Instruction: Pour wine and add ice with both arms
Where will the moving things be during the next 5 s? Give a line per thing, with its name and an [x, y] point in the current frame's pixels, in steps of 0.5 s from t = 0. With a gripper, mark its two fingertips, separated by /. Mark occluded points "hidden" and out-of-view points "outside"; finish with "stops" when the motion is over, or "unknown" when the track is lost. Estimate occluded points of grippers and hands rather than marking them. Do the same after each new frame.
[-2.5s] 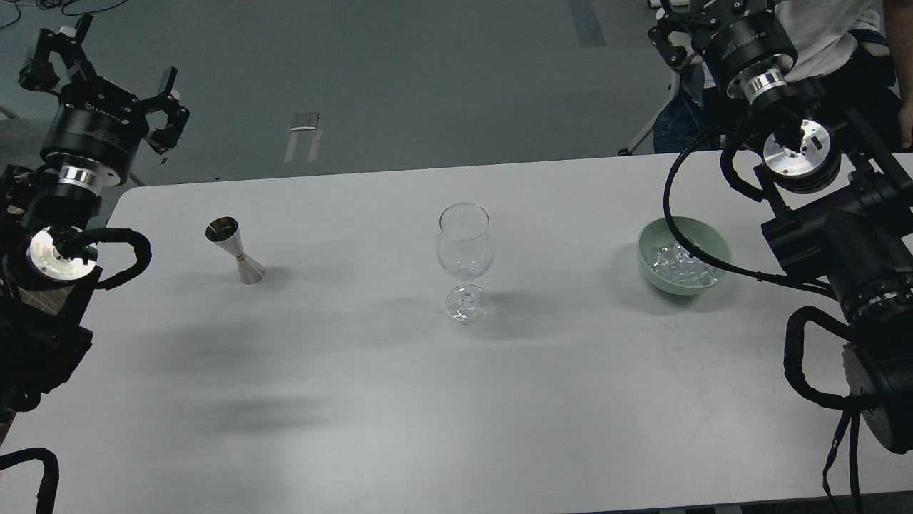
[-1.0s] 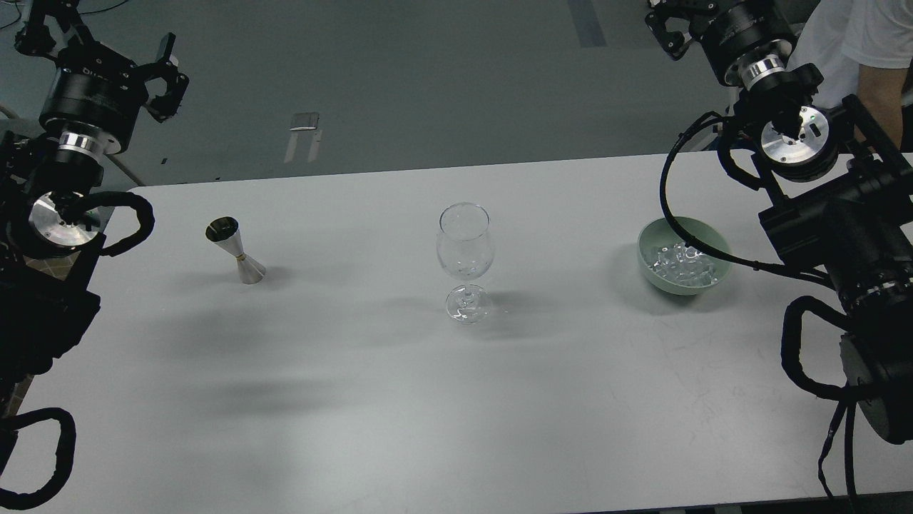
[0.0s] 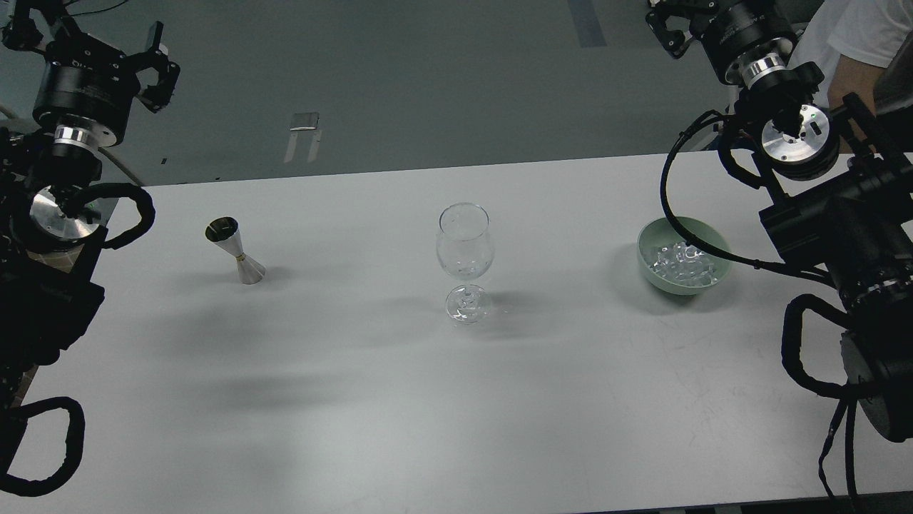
robot's left gripper: outside/[154, 22] outside/[180, 43] [52, 56]/[149, 100] [87, 232]/[175, 252] [159, 285]/[230, 294] [204, 275]/[264, 287] [218, 261]/[265, 271] [203, 256]/[242, 262] [205, 265]/[242, 268] [207, 259]/[244, 262] [208, 253]/[246, 256]
robot's right gripper: outside outside outside/[693, 2] outside/[692, 25] outside/[694, 42] [774, 3]/[702, 50] [777, 4]/[705, 52] [781, 17]/[709, 63] stops

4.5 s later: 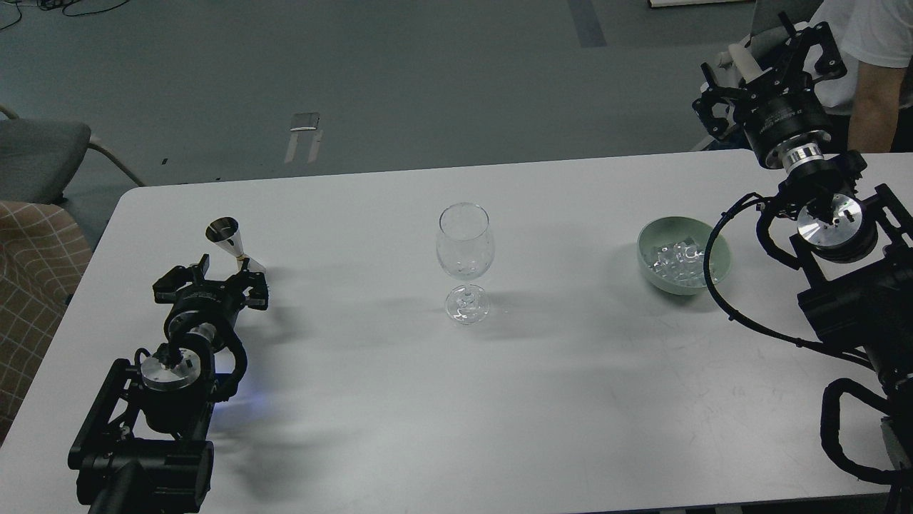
steel jigger: [235, 251] [235, 251] [235, 251] [233, 251] [233, 251] [232, 247] [229, 228] [221, 188] [220, 153] [227, 150] [264, 151]
robot's left gripper: [207, 259]/[244, 262] [208, 252]/[246, 255] [209, 245]/[244, 247] [212, 240]/[244, 243] [215, 234]/[244, 236] [223, 231]/[238, 233] [221, 222]/[236, 223] [217, 182]/[231, 183] [219, 149]/[232, 149] [235, 146]/[235, 146] [266, 145]/[266, 145]
robot's right gripper: [778, 20]/[707, 67] [782, 19]/[711, 66] [784, 19]/[713, 67] [785, 27]/[715, 75] [785, 28]/[715, 76] [785, 28]/[715, 76] [793, 27]/[722, 76] [796, 25]/[725, 74] [806, 21]/[734, 71] [812, 28]/[739, 78] [818, 34]/[745, 85]

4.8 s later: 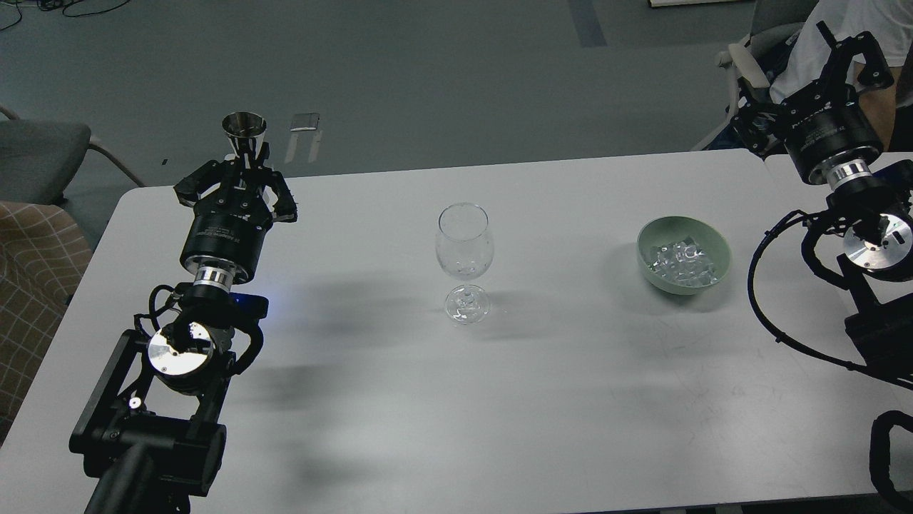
steel jigger: [247, 148] [292, 156] [332, 157] [360, 169] [374, 176] [378, 178] [396, 182] [413, 185] stops
robot's left gripper: [253, 145]/[253, 145] [301, 152]/[301, 152] [338, 152]/[338, 152] [367, 163]/[367, 163] [381, 170]/[381, 170] [384, 169]/[384, 169] [390, 172]/[390, 172] [416, 172]/[416, 172] stops
robot's right gripper: [818, 30]/[745, 80] [830, 40]/[757, 90] [832, 41]/[758, 91] [833, 42]/[759, 93] [839, 40]/[765, 91] [839, 38]/[764, 89] [839, 38]/[765, 89] [840, 39]/[766, 90] [844, 36]/[769, 88] stops

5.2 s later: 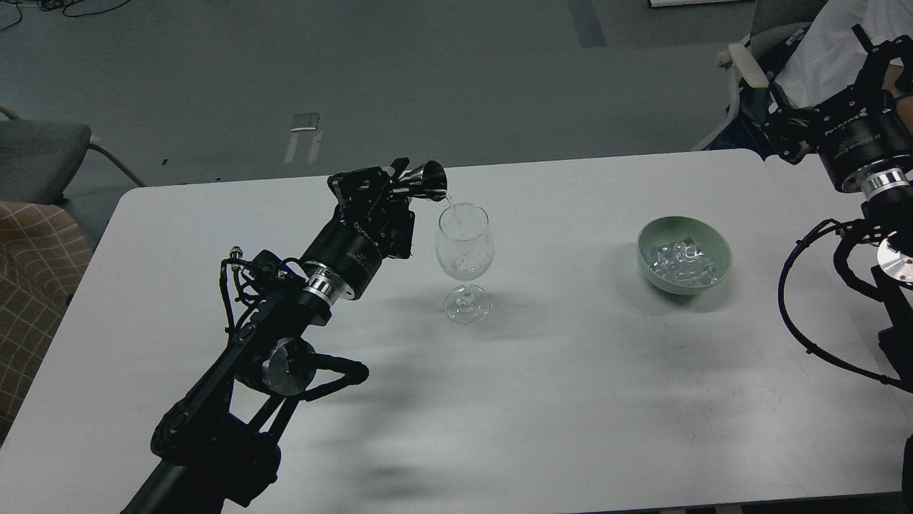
steel jigger: [407, 184] [406, 175] [410, 176] [411, 173] [424, 174] [424, 174] [414, 173] [426, 175] [425, 174] [409, 162] [352, 147]
robot's left gripper: [407, 166]/[407, 166] [403, 156]/[403, 156] [411, 155]/[411, 155] [403, 152]/[403, 152] [428, 151]/[428, 151] [421, 150]/[421, 150] [413, 147]/[413, 147] [434, 150]/[434, 150] [433, 150]/[433, 150] [411, 134]/[411, 134] [356, 89]/[356, 89]
robot's right gripper: [854, 33]/[777, 85] [857, 33]/[779, 84] [857, 34]/[779, 85] [858, 34]/[780, 86] [861, 35]/[783, 86] [862, 35]/[783, 85] [862, 34]/[784, 85] [865, 35]/[787, 86] [870, 37]/[790, 88] [881, 41]/[800, 89] [882, 43]/[801, 92]

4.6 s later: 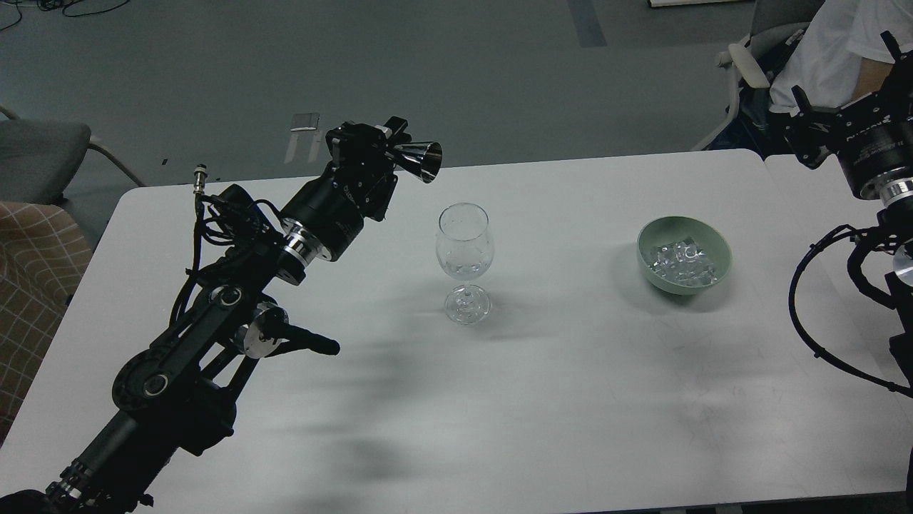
steel jigger: [402, 156] [337, 145] [272, 134] [232, 173] [231, 206] [234, 228] [234, 231] [236, 234] [242, 235] [251, 239] [256, 246]
robot's left gripper: [398, 124]/[398, 124] [351, 87]/[351, 87] [276, 116]/[276, 116] [223, 185]/[223, 185] [235, 213]/[236, 213] [228, 215]/[244, 217] [225, 214]/[247, 216] [221, 214]/[250, 216] [220, 210]/[251, 213] [223, 204]/[259, 208] [226, 205]/[265, 209]
robot's right gripper: [882, 40]/[800, 89] [880, 46]/[800, 95] [877, 63]/[799, 110] [877, 68]/[801, 116] [872, 72]/[798, 120] [854, 77]/[782, 125] [859, 74]/[787, 122] stops

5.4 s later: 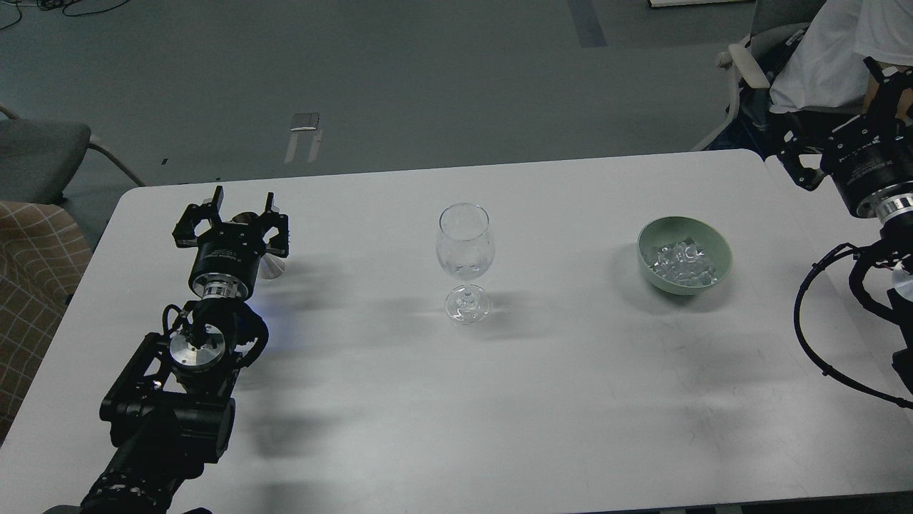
robot's left gripper: [215, 191]/[271, 197] [205, 127]/[274, 141] [179, 47]/[249, 84] [167, 37]/[239, 76] [154, 16]/[229, 55] outside/[211, 42] [125, 4]/[203, 46] [127, 13]/[205, 54] stops
robot's right gripper: [866, 65]/[792, 115] [867, 51]/[792, 102] [856, 35]/[783, 89] [805, 28]/[772, 92] [754, 39]/[767, 90] [687, 81]/[725, 108] [694, 176]/[745, 176] [698, 225]/[747, 222] [683, 242]/[716, 236] [679, 251]/[712, 245] [668, 250]/[700, 244]

